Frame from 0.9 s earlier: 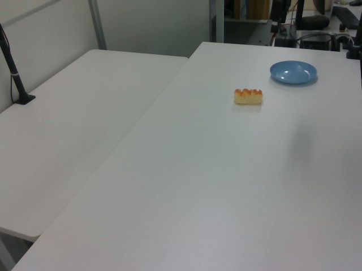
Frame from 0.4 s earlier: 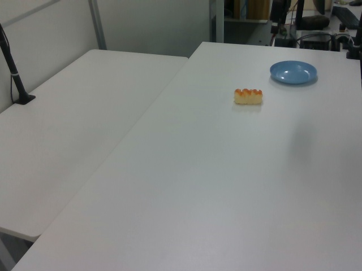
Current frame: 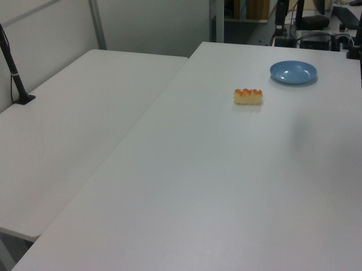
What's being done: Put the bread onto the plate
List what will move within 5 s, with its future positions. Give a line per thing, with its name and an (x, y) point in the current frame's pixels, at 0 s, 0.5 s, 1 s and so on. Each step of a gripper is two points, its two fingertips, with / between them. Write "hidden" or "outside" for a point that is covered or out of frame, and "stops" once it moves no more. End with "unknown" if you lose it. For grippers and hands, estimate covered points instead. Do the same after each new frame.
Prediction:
golden bread loaf: (248, 97) (248, 97) (248, 97) (248, 97) (251, 89) (278, 69) (289, 67) (295, 68) stops
gripper: (281, 26)/(278, 36) (264, 45)/(261, 57) (249, 74)/(244, 86) (250, 89)/(245, 100) (249, 92)/(246, 96) (277, 68)/(275, 72) (292, 63)/(290, 67) (295, 66)/(293, 72) (302, 56)/(298, 68) (294, 40)/(284, 49) (288, 33)/(273, 40)

